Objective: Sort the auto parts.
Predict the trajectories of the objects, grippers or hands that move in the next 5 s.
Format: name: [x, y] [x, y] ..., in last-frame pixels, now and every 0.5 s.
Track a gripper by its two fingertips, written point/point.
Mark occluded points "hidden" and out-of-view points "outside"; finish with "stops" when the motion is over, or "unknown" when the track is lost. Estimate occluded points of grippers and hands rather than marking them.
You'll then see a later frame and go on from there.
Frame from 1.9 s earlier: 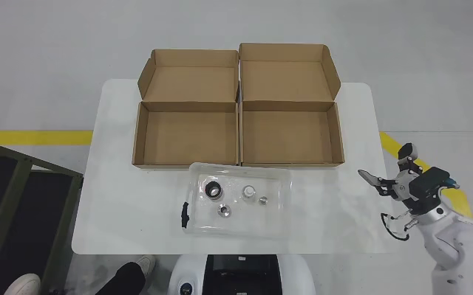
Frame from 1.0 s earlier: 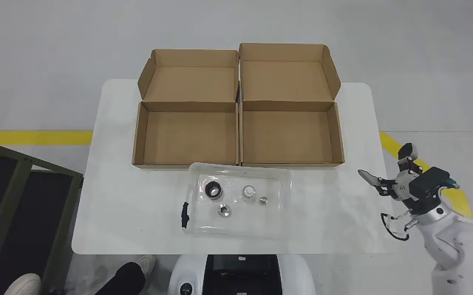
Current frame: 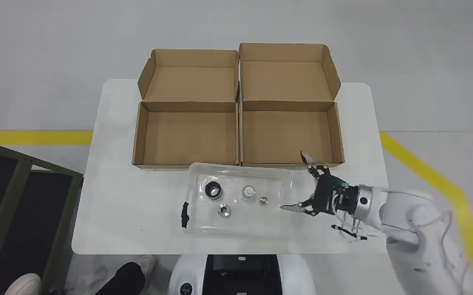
white spray bottle: [248, 192] [248, 192] [248, 192] [248, 192] [248, 192] [248, 192] [249, 188] [267, 163] [280, 143] [278, 141] [276, 139]
robot's right gripper: [281, 209]/[297, 154] [257, 223]/[260, 168] [248, 225]/[249, 173] [244, 214]/[246, 174] [244, 204]/[246, 179] [244, 199]/[244, 186] [240, 198]/[241, 182] [252, 172]/[255, 153] [283, 148]/[288, 127] [300, 135]/[307, 114] [272, 142]/[279, 126]

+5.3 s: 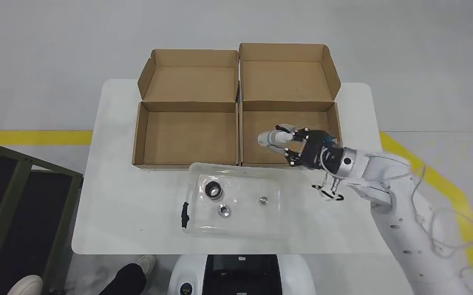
white spray bottle: [274, 138] [268, 135] [263, 134] [260, 136] stops
robot's right gripper: [268, 144]/[274, 129] [258, 139]/[264, 127] [256, 137]/[261, 126] [255, 138]/[260, 127] [253, 146]/[267, 116] [259, 167]/[274, 119] [258, 207]/[266, 152] [259, 224]/[260, 172] [261, 223]/[261, 175] [262, 223]/[262, 179] [259, 207]/[259, 191]

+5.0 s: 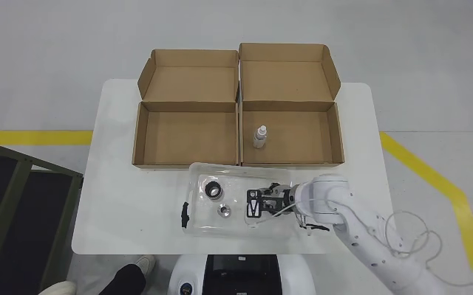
small glass vial with silver cap: [263, 200] [263, 180] [263, 160] [280, 132] [313, 118] [303, 140] [292, 147] [292, 146] [288, 142] [282, 137] [279, 138]
robot's right gripper: [259, 207]/[259, 191] [251, 200]/[251, 194] [239, 184]/[239, 176] [274, 133]/[276, 124] [309, 116]/[312, 105] [291, 150]/[294, 140] [287, 146]/[290, 139] [287, 147]/[289, 141] [281, 137]/[283, 132] [275, 137]/[277, 133] [276, 138]/[278, 134]

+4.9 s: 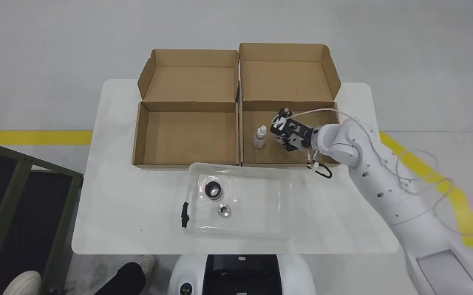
robot's right gripper: [276, 138]/[278, 133] [269, 147]/[281, 124] [272, 151]/[292, 112] [269, 178]/[285, 130] [252, 213]/[256, 159] [239, 224]/[237, 172] [235, 227]/[231, 184] [230, 225]/[226, 195] [226, 223]/[222, 197] [224, 220]/[221, 199] [222, 218]/[220, 202]

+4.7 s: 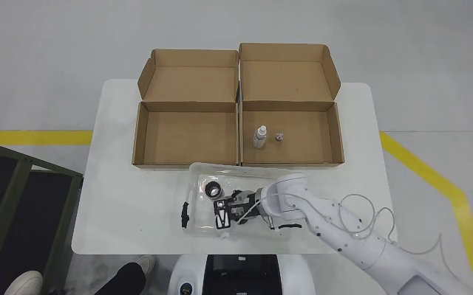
silver metal bushing: hidden hidden [219, 208] [232, 177] [248, 148] [278, 130] [290, 122] [274, 126] [248, 132] [222, 139] hidden
robot's right gripper: [223, 217]/[221, 201] [221, 218]/[219, 202] [218, 216]/[216, 198] [220, 188]/[219, 167] [240, 159]/[242, 137] [269, 141]/[274, 117] [286, 130]/[294, 105] [259, 139]/[264, 116] [233, 145]/[236, 124] [213, 152]/[215, 134] [202, 149]/[204, 132]

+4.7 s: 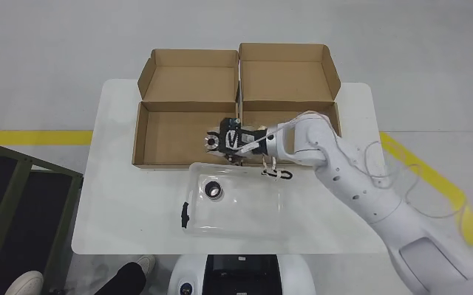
silver metal bushing: [212, 142] hidden hidden hidden hidden hidden hidden [200, 144] stops
robot's right gripper: [208, 152]/[210, 135] [198, 148]/[200, 132] [192, 150]/[194, 135] [191, 146]/[194, 133] [194, 149]/[197, 136] [193, 153]/[198, 124] [182, 154]/[184, 115] [203, 186]/[205, 132] [219, 210]/[218, 157] [219, 226]/[216, 175] [216, 221]/[213, 173]

